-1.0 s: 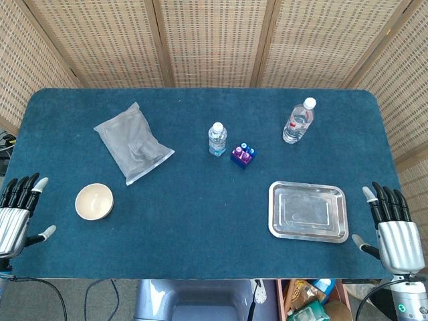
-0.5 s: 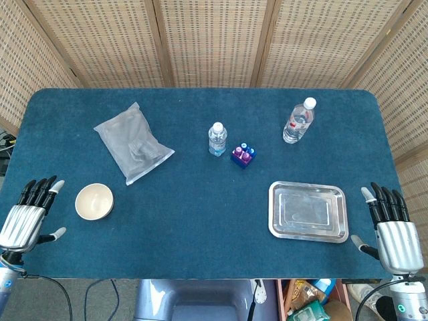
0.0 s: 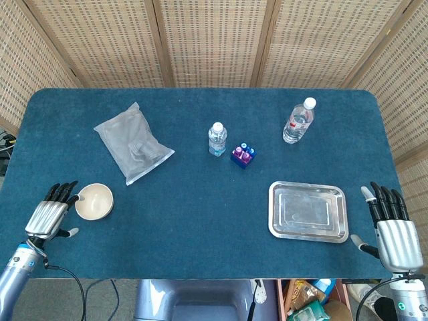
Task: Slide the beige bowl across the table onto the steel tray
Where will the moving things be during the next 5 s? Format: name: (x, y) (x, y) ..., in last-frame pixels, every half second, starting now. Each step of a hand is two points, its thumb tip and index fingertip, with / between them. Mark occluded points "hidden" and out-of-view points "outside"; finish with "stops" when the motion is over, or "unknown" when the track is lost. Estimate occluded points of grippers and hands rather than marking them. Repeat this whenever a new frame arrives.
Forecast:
beige bowl: (94, 201) (96, 201) (114, 196) (189, 203) (225, 212) (225, 212) (225, 212) (225, 212) (225, 212) (218, 213) (228, 202)
left robot hand: (77, 230)/(83, 198) (89, 219)/(92, 209) (107, 216)/(109, 208) (168, 218)/(181, 209) (207, 223)/(220, 217) (193, 213)/(226, 183) (92, 189)/(91, 144) (60, 190)/(48, 141) stops
right robot hand: (352, 236)/(362, 187) (351, 236)/(362, 187) (352, 236)/(363, 187) (356, 233)/(370, 184) (368, 229)/(387, 181) (366, 230)/(383, 182) (341, 236)/(339, 182) (281, 236)/(257, 201) (245, 233)/(222, 214) (234, 229)/(218, 217) (245, 218)/(234, 207)

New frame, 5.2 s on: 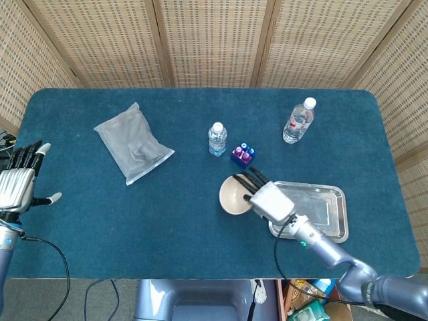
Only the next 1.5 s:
beige bowl: (237, 194) (294, 194) (308, 205) (308, 208)
left robot hand: (61, 194)/(49, 144) (65, 196)/(55, 147) (68, 198)/(60, 149) (68, 199)/(60, 149)
right robot hand: (255, 211)/(244, 199) (312, 217)/(303, 200) (325, 230)/(316, 212) (325, 233)/(315, 214)

